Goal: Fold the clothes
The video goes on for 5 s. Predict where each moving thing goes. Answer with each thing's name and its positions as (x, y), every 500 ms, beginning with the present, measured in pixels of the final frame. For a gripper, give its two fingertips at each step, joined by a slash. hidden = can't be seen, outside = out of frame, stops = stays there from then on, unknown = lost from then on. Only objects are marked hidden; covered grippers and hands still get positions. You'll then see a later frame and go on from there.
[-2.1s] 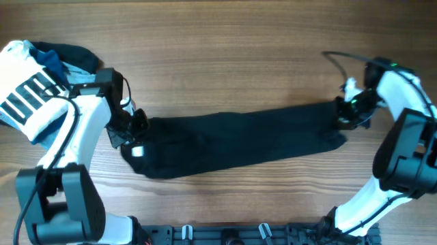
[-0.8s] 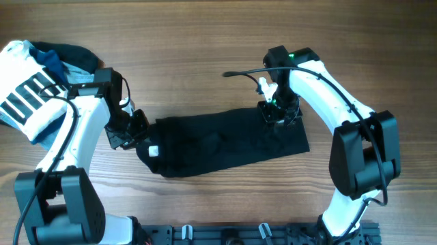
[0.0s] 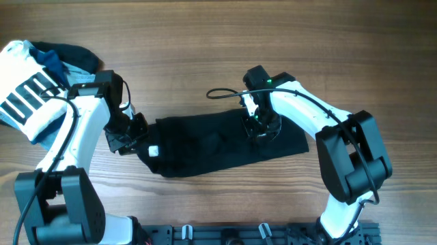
black garment: (221, 142) (221, 142) (224, 142) (226, 142) (223, 141) (203, 139) (183, 137) (191, 139) (204, 140) (204, 138) (204, 137)
robot's left gripper: (140, 151)/(152, 145) (138, 163)/(162, 150) (161, 158)/(179, 146) (151, 157)/(167, 143) (160, 156)/(176, 146) (166, 157)/(179, 149) (135, 148)/(135, 148) (184, 132)/(186, 132) (206, 131)/(209, 130) (164, 118)/(186, 112) (166, 119)/(186, 112)
robot's right gripper: (249, 141)/(257, 139) (249, 121)/(263, 118) (252, 121)/(267, 118) (252, 122)/(270, 119) (252, 123)/(270, 120) (261, 124)/(279, 121) (287, 116)/(309, 116) (293, 115)/(315, 115) (293, 115)/(314, 115) (247, 116)/(266, 113) (234, 123)/(247, 123)

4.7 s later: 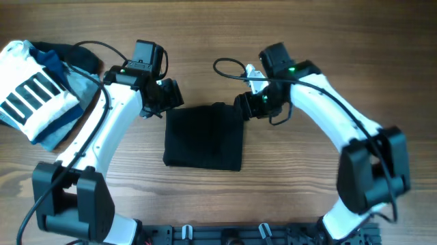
black garment: (204, 137) (204, 137) (207, 138) (208, 145) (206, 157) (204, 157) (204, 157) (218, 144) (229, 133) (231, 134) (220, 134)
robot's left gripper: (157, 108)/(179, 101) (167, 121)/(188, 115) (167, 123)/(188, 117) (161, 151)/(182, 145) (161, 175)/(181, 166) (158, 136)/(178, 128) (160, 160)/(179, 153) (180, 129)/(198, 117) (179, 130)/(199, 117) (189, 118)/(213, 109) (224, 116)/(224, 116)
robot's right gripper: (233, 117)/(252, 115) (230, 125)/(242, 125) (253, 139)/(262, 139) (236, 145)/(237, 145) (239, 136)/(244, 135) (231, 148)/(237, 148) (231, 157)/(237, 156) (260, 126)/(268, 125) (253, 151)/(261, 150) (264, 120)/(280, 119) (270, 120)/(284, 120)

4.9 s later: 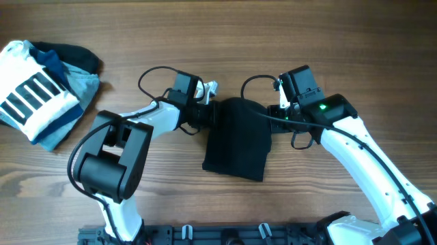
black garment: (238, 139) (149, 114) (60, 90) (39, 88) (31, 90) stops
robot's left gripper: (228, 119)/(229, 119) (143, 65)/(144, 65) (19, 61)/(20, 60) outside (8, 78)/(20, 51) outside/(6, 33) (138, 95)/(170, 89) (121, 121)/(158, 117) (111, 144)/(150, 143) stops
robot's right gripper: (269, 120)/(284, 120) (275, 117)/(290, 117) (275, 117)/(290, 116) (275, 117)/(290, 116) (275, 117)/(290, 117) (260, 107)/(293, 106) (277, 99)/(309, 106) (293, 112)/(327, 117) (296, 133)/(329, 139) (307, 133)/(341, 133) (301, 129)/(337, 123)

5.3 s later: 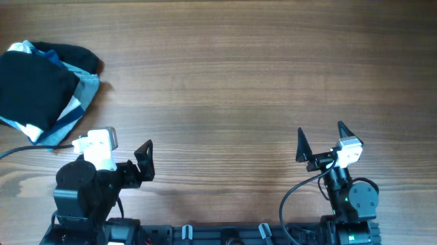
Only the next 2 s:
robot's left gripper: (111, 144)/(150, 143) (108, 152)/(147, 149) (113, 129)/(148, 129) stops

